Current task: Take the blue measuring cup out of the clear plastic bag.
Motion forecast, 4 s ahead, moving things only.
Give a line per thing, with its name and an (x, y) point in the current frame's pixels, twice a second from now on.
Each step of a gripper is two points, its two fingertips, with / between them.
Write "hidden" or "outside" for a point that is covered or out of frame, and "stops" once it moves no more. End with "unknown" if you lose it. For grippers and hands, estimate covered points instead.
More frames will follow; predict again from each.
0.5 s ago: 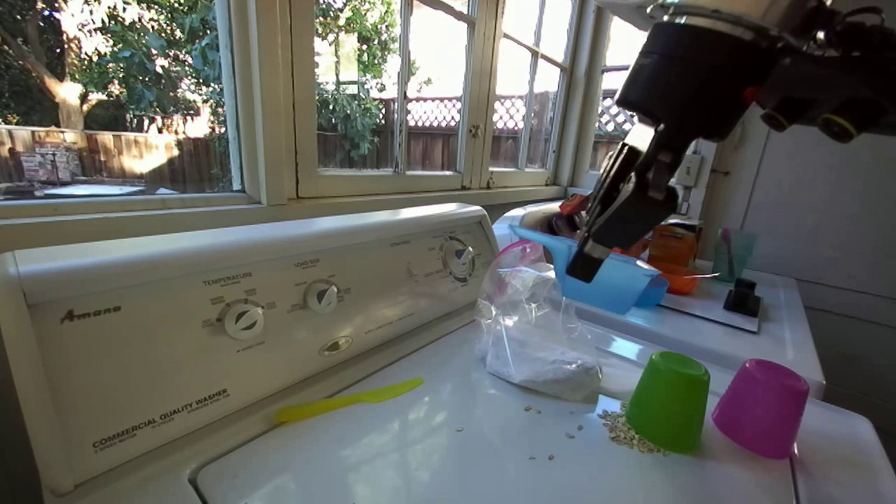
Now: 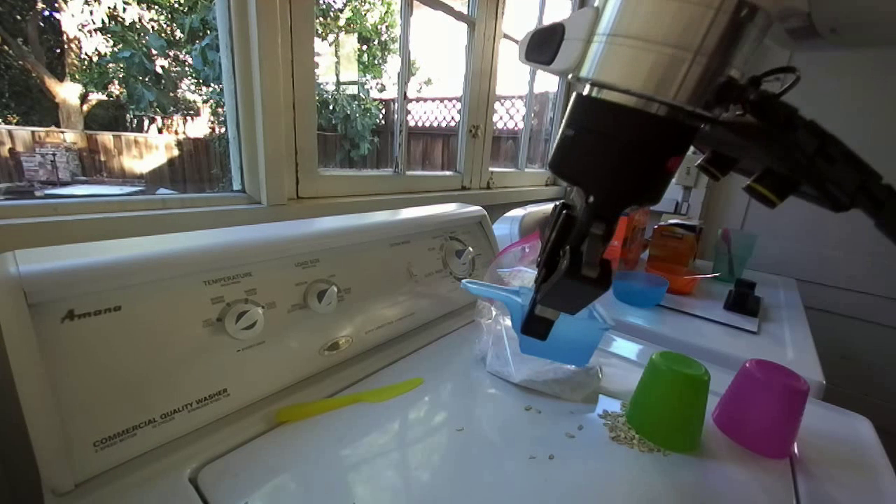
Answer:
blue measuring cup: (554, 325) (533, 356) (514, 386) (505, 402) (498, 419) (491, 433) (484, 441) stops
gripper: (531, 327)/(531, 330) (513, 370)/(513, 374) (493, 392)/(493, 395) (484, 411)/(483, 414) (479, 429)/(479, 433) (471, 446)/(470, 450) (470, 426)/(464, 464) (473, 354)/(453, 420) (493, 307)/(466, 355)

